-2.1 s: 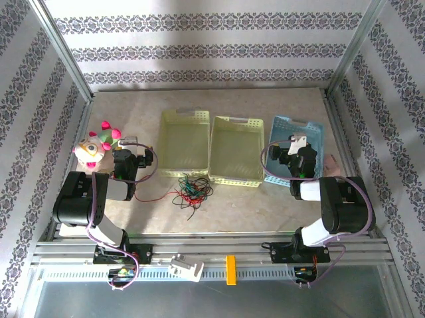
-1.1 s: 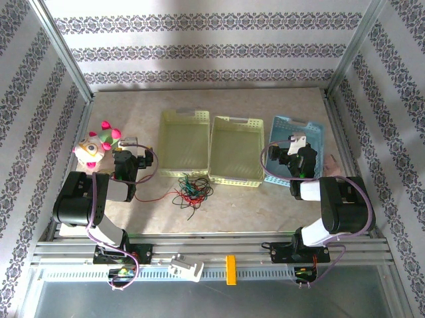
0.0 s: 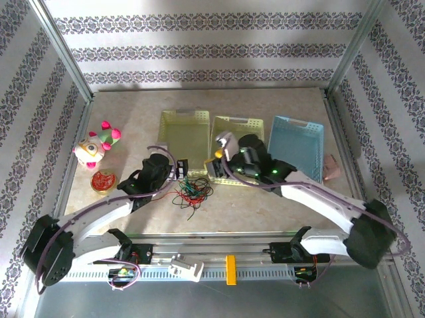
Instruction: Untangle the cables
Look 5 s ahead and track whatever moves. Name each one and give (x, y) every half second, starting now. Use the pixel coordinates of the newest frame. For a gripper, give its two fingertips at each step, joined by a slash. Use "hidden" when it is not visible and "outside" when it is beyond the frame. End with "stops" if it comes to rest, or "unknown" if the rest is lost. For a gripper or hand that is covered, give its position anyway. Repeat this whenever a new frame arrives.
black cable: (197, 188) (197, 188) (198, 187) (198, 185) (199, 183) (216, 164) (236, 142) (287, 121) (281, 121) (259, 118) (246, 125)
robot's left gripper: (159, 160)/(183, 161) (159, 178)/(180, 175) (170, 191)/(190, 191) (173, 190)/(192, 191) (172, 190)/(189, 191) (182, 188)/(186, 188) (183, 188)/(183, 188) (180, 189)/(180, 189) (177, 187)/(177, 187) (173, 188)/(173, 188) (171, 187)/(171, 187)
robot's right gripper: (206, 162)/(217, 154) (203, 185)/(209, 180) (207, 187)/(212, 183) (206, 189)/(210, 186) (209, 182)/(209, 181) (216, 162)/(216, 162) (252, 120)/(252, 120) (301, 109)/(302, 109) (286, 106)/(286, 106) (263, 103)/(263, 103) (251, 108)/(252, 108)

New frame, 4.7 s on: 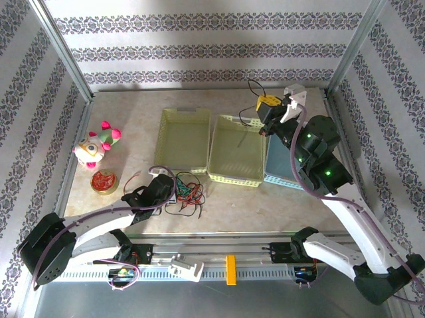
black cable: (252, 113) (242, 134) (241, 140) (239, 146) (238, 150) stops
black cable: (189, 187) (189, 187) (189, 186) (189, 186) (189, 185) (189, 185) (192, 178) (204, 158) (228, 141) (225, 142) (239, 134)
black cable: (184, 202) (184, 202) (184, 202) (184, 202) (184, 202) (184, 202) (185, 202) (190, 200) (205, 194) stops
black cable: (193, 198) (193, 198) (193, 198) (193, 198) (193, 198) (193, 198) (193, 198) (196, 195) (208, 190) stops
red cable: (188, 196) (188, 196) (188, 196) (188, 196) (188, 196) (188, 196) (188, 195) (192, 193) (201, 188) stops
red cable: (191, 197) (191, 197) (191, 197) (191, 197) (191, 197) (191, 197) (191, 196) (195, 193) (206, 188) (207, 190) (207, 191)
red cable: (164, 192) (164, 192) (164, 192) (164, 192) (164, 192) (164, 192) (164, 192) (166, 191) (174, 190) stops
green cable: (183, 188) (183, 188) (183, 188) (183, 188) (183, 188) (183, 188) (185, 186) (190, 181) (204, 176) (207, 179) (208, 181)
robot's left gripper: (172, 187)/(172, 187) (171, 187)/(171, 187) (171, 187)/(171, 187) (173, 187)/(173, 187) (173, 186)/(173, 186) (173, 186)/(173, 186) (173, 186)/(173, 186) (173, 186)/(173, 186) (173, 187)/(173, 187) (190, 184)/(201, 187) (195, 188)/(195, 188)
robot's right gripper: (260, 98)/(260, 98) (251, 123)/(251, 123) (238, 154)/(246, 154) (236, 144)/(250, 144) (197, 172)/(205, 167) (194, 178)/(198, 175) (196, 169)/(196, 169) (221, 136)/(221, 136) (255, 117)/(256, 117) (246, 121)/(247, 121) (252, 119)/(253, 119)

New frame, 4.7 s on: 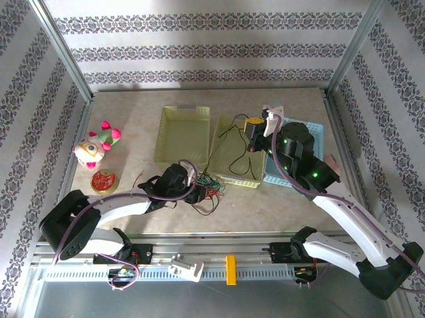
black cable: (223, 143) (249, 127) (274, 111) (267, 118) (252, 131) (236, 144) (233, 147) stops
black cable: (205, 198) (206, 197) (206, 195) (206, 195) (206, 195) (206, 195) (206, 195) (206, 195) (205, 195) (203, 195) (208, 185)
robot's left gripper: (196, 188)/(205, 192) (188, 187)/(188, 187) (181, 186)/(181, 186) (182, 184)/(182, 184) (182, 184)/(182, 184) (182, 184)/(182, 184) (182, 183)/(182, 183) (177, 178)/(177, 178) (172, 177)/(172, 177) (181, 181)/(185, 181) (198, 186)/(203, 188)
robot's right gripper: (247, 121)/(247, 121) (271, 108)/(271, 108) (288, 84)/(289, 84) (276, 85)/(276, 85) (261, 119)/(262, 119) (255, 144)/(255, 144) (250, 138)/(262, 140) (196, 181)/(203, 176) (193, 185)/(199, 180) (196, 179)/(196, 178) (203, 170)/(203, 170)

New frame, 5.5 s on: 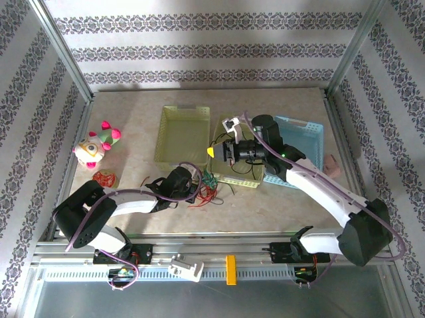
black cable: (216, 168) (231, 152) (246, 137) (253, 132) (247, 143) (241, 151) stops
black cable: (213, 188) (214, 188) (215, 189) (215, 189) (215, 189) (215, 189) (215, 189) (215, 189) (216, 178) (217, 159) (218, 140)
green cable: (208, 180) (212, 187) (216, 193) (218, 197) (218, 197) (218, 197) (219, 198) (219, 198) (220, 197) (221, 194) (222, 191)
robot's left gripper: (196, 188)/(196, 188) (192, 186)/(192, 186) (188, 184)/(188, 184) (184, 184)/(184, 184) (182, 185)/(182, 185) (181, 185)/(181, 185) (181, 181)/(181, 181) (181, 181)/(181, 181) (181, 182)/(181, 182) (181, 185)/(181, 185) (180, 186)/(180, 186)
robot's right gripper: (208, 151)/(208, 151) (219, 136)/(219, 136) (233, 121)/(234, 121) (269, 85)/(269, 85) (253, 97)/(253, 97) (234, 143)/(243, 145) (223, 146)/(237, 143) (206, 193)/(213, 186) (210, 179)/(210, 179) (218, 142)/(218, 142) (223, 129)/(223, 129)

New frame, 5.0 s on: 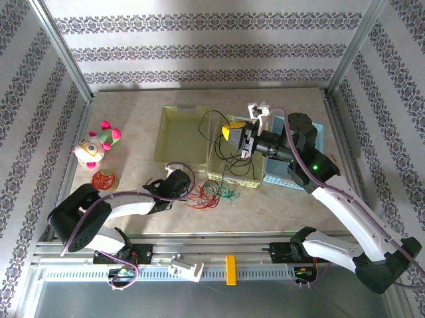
black cable: (218, 140) (225, 144) (233, 147) (236, 150) stops
red cable: (197, 193) (197, 193) (197, 193) (197, 193) (197, 193) (197, 192) (192, 175) (184, 155) (184, 133) (180, 119) (177, 119)
robot's left gripper: (180, 186)/(180, 186) (180, 186)/(180, 186) (180, 186)/(180, 186) (180, 185)/(180, 185) (181, 183)/(181, 183) (181, 180)/(181, 180) (176, 166)/(176, 166) (164, 133)/(164, 133) (161, 104)/(161, 104) (164, 86)/(164, 86) (163, 97)/(163, 97)
robot's right gripper: (223, 129)/(223, 129) (246, 104)/(246, 103) (242, 123)/(242, 123) (236, 147)/(241, 149) (238, 137)/(249, 137) (203, 199)/(209, 192) (206, 201)/(212, 195) (209, 193)/(216, 187) (221, 160)/(230, 155) (231, 157)/(241, 153) (235, 157)/(245, 153)

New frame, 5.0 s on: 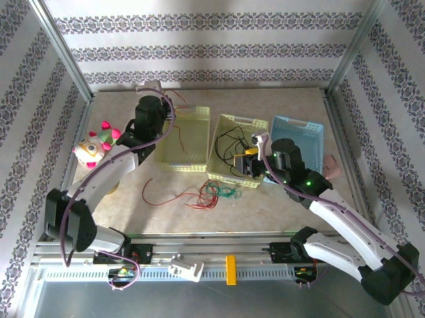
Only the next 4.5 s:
red cable: (177, 119) (188, 136) stops
red cable: (205, 199) (205, 199) (205, 199) (205, 199) (205, 199) (205, 180) (198, 165) (190, 149) (187, 140) (189, 141)
robot's left gripper: (163, 97)/(163, 97) (165, 127)/(182, 126) (184, 179)/(200, 184) (193, 200)/(202, 207) (205, 188)/(205, 188) (204, 164)/(204, 164) (178, 124)/(178, 124) (173, 106)/(173, 106) (171, 119)/(185, 120) (181, 173)/(198, 181)
robot's right gripper: (235, 157)/(245, 153) (232, 163)/(242, 159) (230, 165)/(240, 160) (231, 164)/(241, 159) (224, 171)/(233, 166) (216, 184)/(225, 179) (226, 167)/(235, 163) (227, 167)/(237, 163) (229, 169)/(239, 164) (230, 168)/(240, 164)

